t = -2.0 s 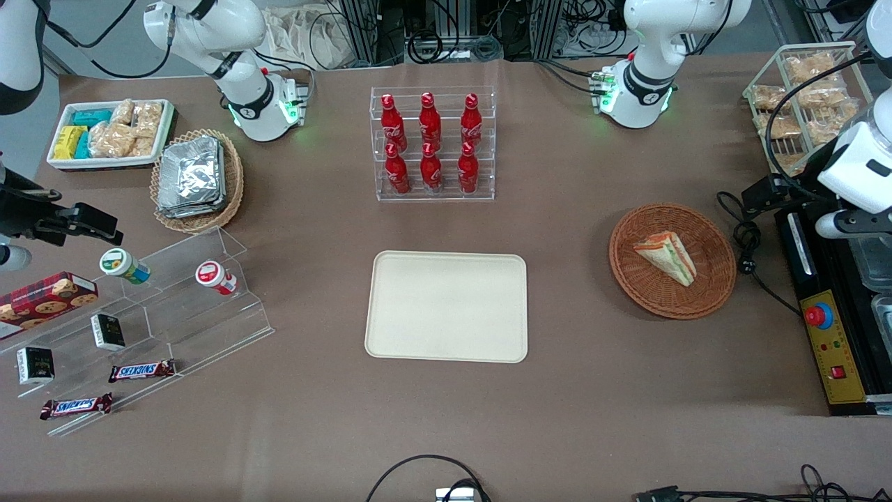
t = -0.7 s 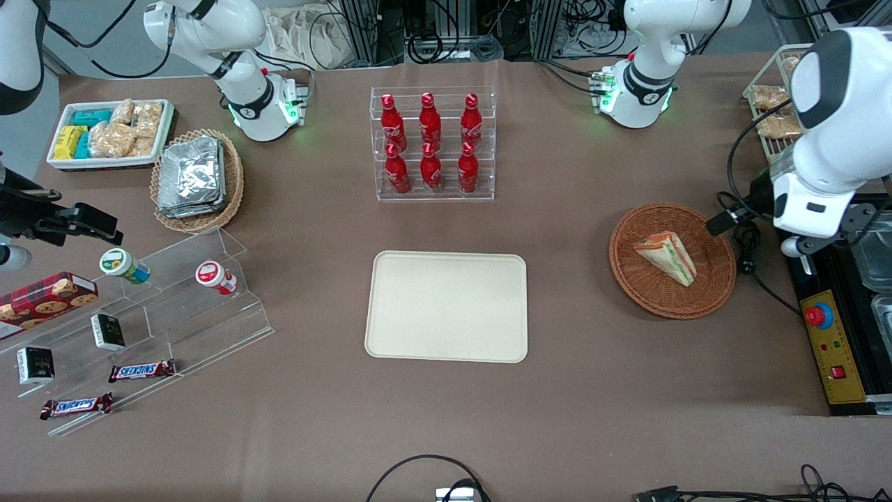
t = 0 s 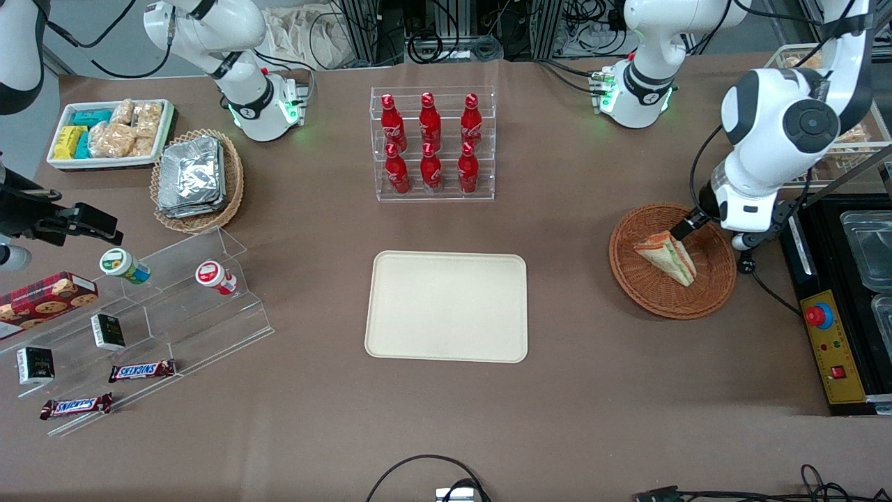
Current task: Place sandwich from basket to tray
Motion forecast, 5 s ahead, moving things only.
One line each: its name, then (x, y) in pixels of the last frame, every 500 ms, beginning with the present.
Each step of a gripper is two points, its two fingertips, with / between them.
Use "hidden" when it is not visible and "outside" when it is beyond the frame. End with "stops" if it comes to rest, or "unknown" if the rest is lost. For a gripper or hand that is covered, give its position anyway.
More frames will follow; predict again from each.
wrapped triangular sandwich: (668, 257) (668, 257) (668, 257) (668, 257) (668, 257) (669, 259) (683, 257) (658, 266) (595, 272) (542, 288) (513, 299)
gripper: (677, 235)/(707, 211) (668, 243)/(694, 219) (660, 256)/(684, 232) (655, 260)/(678, 236) (652, 260)/(668, 242) (656, 256)/(665, 248) (673, 245)/(683, 241) (649, 247)/(661, 247) (592, 253)/(605, 254) (533, 264)/(545, 266) (507, 277)/(518, 279)

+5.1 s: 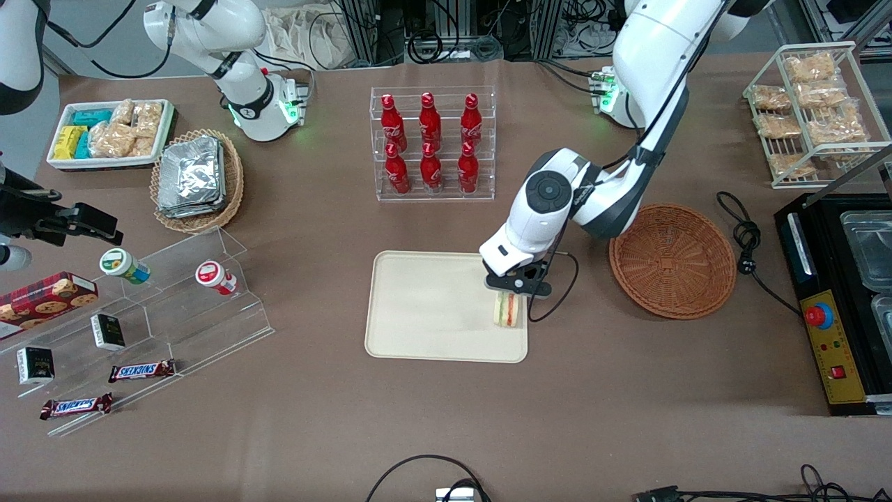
gripper: (503, 279)/(514, 281) (493, 288)/(505, 290) (490, 288)/(503, 291) (481, 285)/(514, 290) (482, 289)/(520, 292) (503, 301)/(545, 301) (580, 307)/(628, 297) (612, 306)/(661, 292) (658, 301)/(706, 283) (684, 284)/(736, 268) (710, 257)/(769, 251)

